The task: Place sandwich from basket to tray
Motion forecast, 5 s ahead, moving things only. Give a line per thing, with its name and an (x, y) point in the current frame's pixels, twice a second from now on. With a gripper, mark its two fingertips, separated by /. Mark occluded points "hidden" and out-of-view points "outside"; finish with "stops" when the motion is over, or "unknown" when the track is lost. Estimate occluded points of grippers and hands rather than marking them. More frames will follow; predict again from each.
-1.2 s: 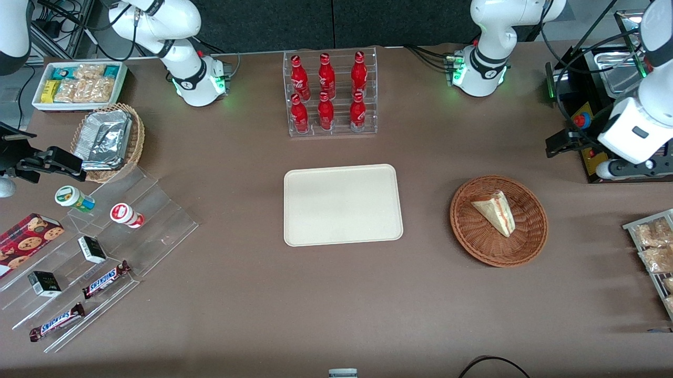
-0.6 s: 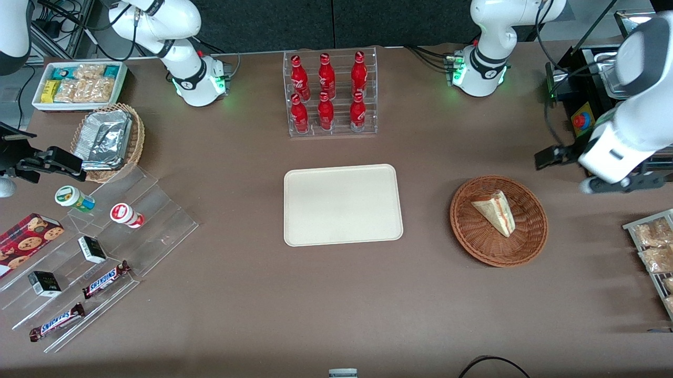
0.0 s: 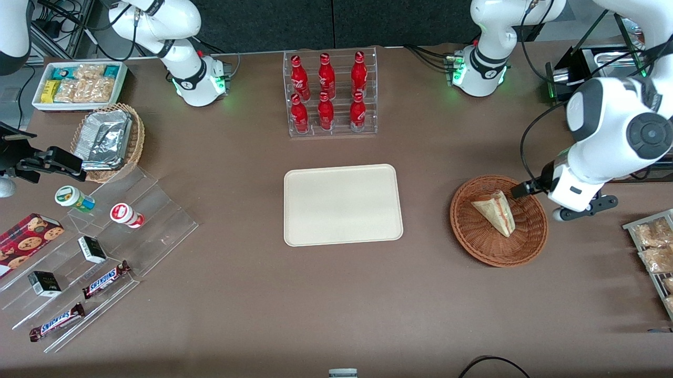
triangular sandwich: (496, 212) (496, 212) (496, 212) (496, 213) (498, 215) (471, 212) (413, 211) (375, 209) (356, 206) (346, 205) (346, 205)
gripper: (516, 195)/(547, 185) (503, 211)/(528, 194) (492, 212)/(515, 196) (488, 211)/(502, 199) (493, 210)/(499, 204) (480, 202)/(484, 200) (403, 196)/(408, 195) (362, 200)/(367, 199) (349, 200)/(354, 199) (344, 194)/(349, 194) (334, 196)/(358, 195)

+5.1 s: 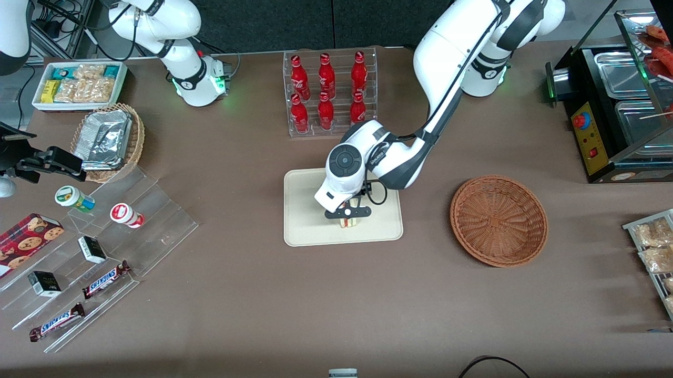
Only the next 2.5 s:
gripper: (333, 197)/(359, 195) (347, 208)/(377, 208) (402, 217)/(434, 224) (470, 218)/(506, 222) (507, 200)/(544, 202) (526, 163)/(564, 162)

